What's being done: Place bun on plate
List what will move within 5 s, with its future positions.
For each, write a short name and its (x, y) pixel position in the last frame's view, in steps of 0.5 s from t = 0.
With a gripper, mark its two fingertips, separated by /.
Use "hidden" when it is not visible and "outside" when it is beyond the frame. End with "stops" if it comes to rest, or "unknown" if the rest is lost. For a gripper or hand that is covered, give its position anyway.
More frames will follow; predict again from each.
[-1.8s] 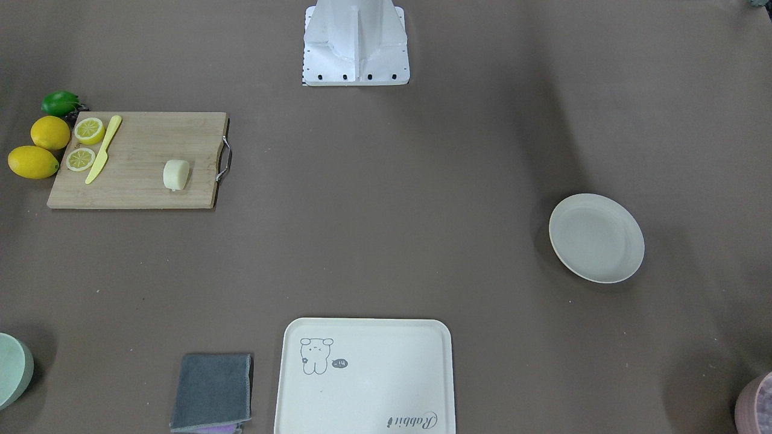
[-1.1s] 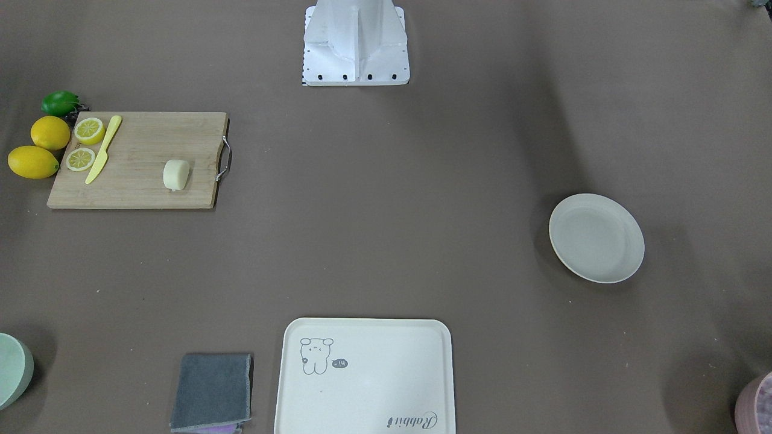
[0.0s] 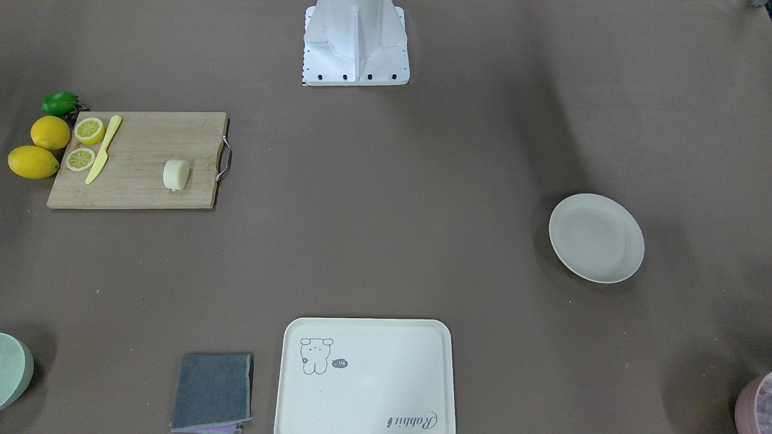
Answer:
round cream plate: (596, 237) (596, 237) (596, 237) (596, 237) (596, 237) (596, 237) (596, 237) (596, 237) (583, 238) (567, 239) (529, 235)
robot's left gripper: outside outside outside/(768, 100) outside/(768, 100) outside/(760, 102) (770, 158)/(731, 145) (700, 221)/(660, 210) (667, 237)/(632, 227) (643, 235)/(626, 230) (625, 235)/(623, 234) (574, 233)/(572, 233)

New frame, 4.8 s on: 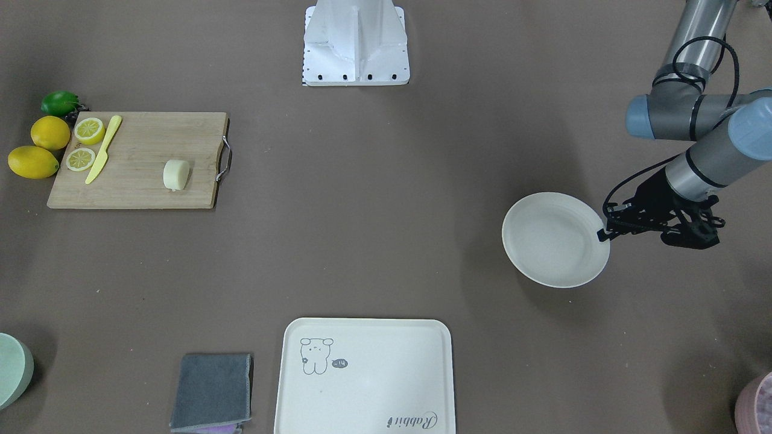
round cream plate: (556, 240) (476, 227) (397, 214) (356, 207) (353, 206) stops
small white bun: (176, 175) (176, 175) (176, 175) (176, 175) (176, 175) (176, 175) (187, 176) (241, 184) (295, 191) (329, 196) (338, 199)
robot's left gripper: (602, 237)/(600, 237) (492, 219)/(490, 219) (415, 201)/(413, 201) (398, 198)/(396, 198) (396, 198)/(395, 198) (398, 198)/(394, 198) (409, 194)/(380, 194) (423, 185)/(390, 183) (492, 160)/(458, 158) (544, 159)/(508, 155) (551, 162)/(515, 158)
robot's right gripper: outside (37, 148)/outside (127, 150)/(83, 158) (185, 162)/(143, 166) (190, 174)/(149, 175) (194, 177)/(157, 178) (185, 178)/(174, 179) (205, 182)/(196, 182) (284, 195)/(274, 196) (345, 204)/(333, 205) (354, 204)/(340, 205)

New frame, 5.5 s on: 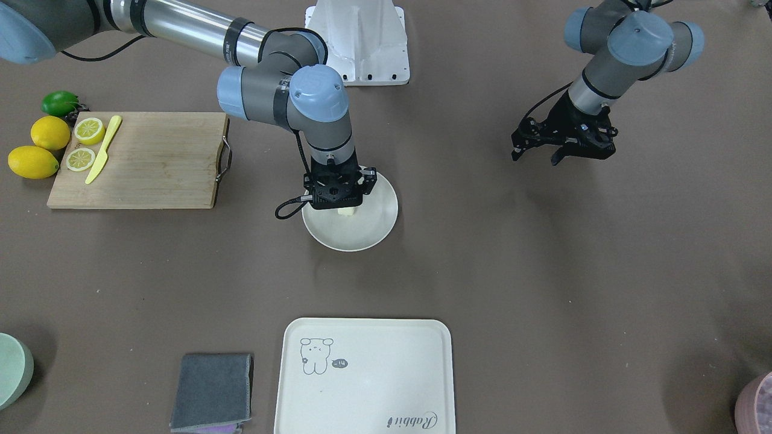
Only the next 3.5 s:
robot's left gripper: (551, 163)/(515, 158) (548, 165)/(512, 160) (555, 165)/(518, 160) (630, 164)/(591, 155) (754, 152)/(711, 141) outside/(761, 126) outside outside
robot's right gripper: (356, 206)/(338, 208) (364, 204)/(332, 207) (328, 205)/(282, 209) (151, 200)/(100, 207) outside outside outside outside

